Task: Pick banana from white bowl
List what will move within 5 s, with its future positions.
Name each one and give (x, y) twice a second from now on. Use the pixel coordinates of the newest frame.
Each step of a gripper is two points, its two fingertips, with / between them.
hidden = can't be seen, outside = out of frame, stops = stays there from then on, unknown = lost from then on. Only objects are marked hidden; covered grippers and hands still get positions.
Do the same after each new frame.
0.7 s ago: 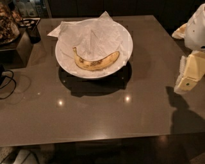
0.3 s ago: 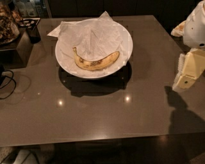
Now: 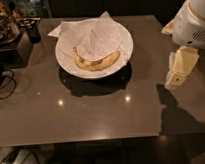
robot gripper: (170, 87)/(163, 32) (162, 85)/(153, 31) (153, 78)/(143, 27) (144, 70)/(134, 23) (130, 61)/(119, 19) (113, 59)/(106, 26) (104, 59)/(98, 33) (100, 61)/(96, 40) (98, 65)/(95, 44) (97, 68)/(94, 48) (96, 69)/(94, 50)

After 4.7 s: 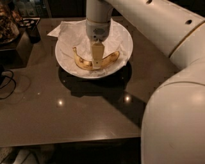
spotted yellow banana: (96, 64) (96, 64) (96, 64) (96, 64) (96, 64) (96, 64) (96, 63) (95, 62) (95, 61) (94, 59) (92, 57)
robot gripper: (96, 68)/(94, 49) (96, 69)/(94, 51) (96, 71)/(94, 52) (96, 71)/(94, 54) (96, 71)/(95, 57) (97, 70)/(96, 60) (97, 69)/(97, 60) (97, 68)/(97, 59) (97, 67)/(96, 58) (97, 65)/(97, 56) (97, 64)/(96, 54)

